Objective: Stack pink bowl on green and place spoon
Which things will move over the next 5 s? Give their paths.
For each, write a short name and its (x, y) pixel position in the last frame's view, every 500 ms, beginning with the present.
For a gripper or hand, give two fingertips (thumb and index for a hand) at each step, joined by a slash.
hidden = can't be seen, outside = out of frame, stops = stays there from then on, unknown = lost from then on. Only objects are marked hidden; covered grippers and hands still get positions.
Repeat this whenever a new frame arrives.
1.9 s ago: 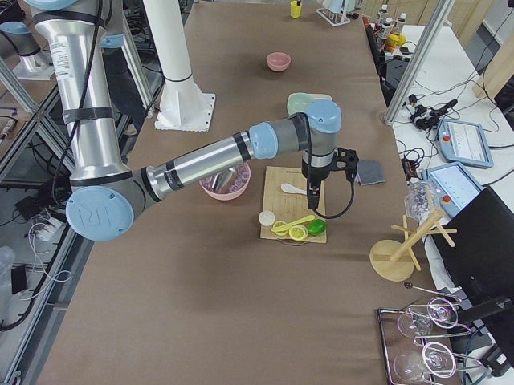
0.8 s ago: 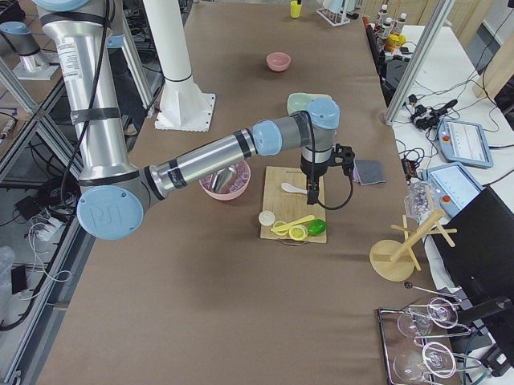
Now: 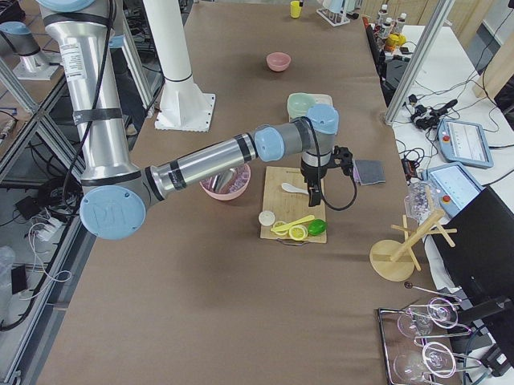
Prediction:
small pink bowl: (278, 61) (278, 61) (278, 61) (278, 61) (279, 62) (283, 66) (287, 71) (293, 81) (298, 91) (301, 97) (302, 100)
right gripper: (312, 208)/(316, 205) (309, 204)/(313, 202) (308, 200)/(311, 197) (308, 196)/(311, 193) (308, 193)/(311, 190) (311, 196)/(314, 192) (312, 198)/(315, 194) (308, 199)/(311, 194) (303, 199)/(307, 195) (301, 197)/(304, 193) (300, 193)/(303, 189)
left gripper: (301, 6)/(301, 5) (301, 11)/(301, 10) (294, 26)/(295, 24) (285, 46)/(285, 43) (278, 61)/(279, 58) (283, 64)/(284, 61) (288, 68)/(288, 66) (293, 77)/(293, 75) (298, 87)/(298, 83) (301, 91)/(301, 88) (304, 93)/(304, 89)

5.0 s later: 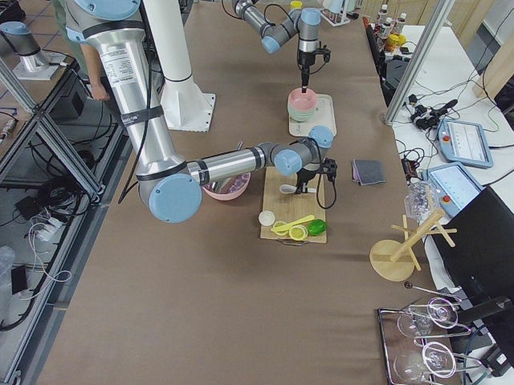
white spoon: (295, 189) (299, 159) (303, 129) (308, 100) (308, 105) hidden hidden (308, 105) stops
right gripper: (300, 193)/(303, 190) (304, 163)/(306, 160) (308, 133)/(310, 131) (311, 104)/(313, 102) (305, 102)/(308, 100) (314, 136)/(317, 134) (321, 182)/(323, 180) (326, 235)/(327, 232) (327, 249)/(328, 246) stops
left gripper: (304, 93)/(304, 90) (303, 75)/(304, 72) (302, 57)/(303, 54) (302, 39)/(303, 37) (300, 39)/(301, 36) (301, 35)/(302, 32) (299, 26)/(300, 24) (295, 14)/(296, 13) (294, 10)/(294, 8) stops
human hand: (108, 96)/(105, 100) (96, 89)/(101, 90) (83, 83)/(97, 80) (70, 76)/(92, 71) (64, 79)/(80, 77) (65, 78)/(81, 75) outside outside outside outside outside

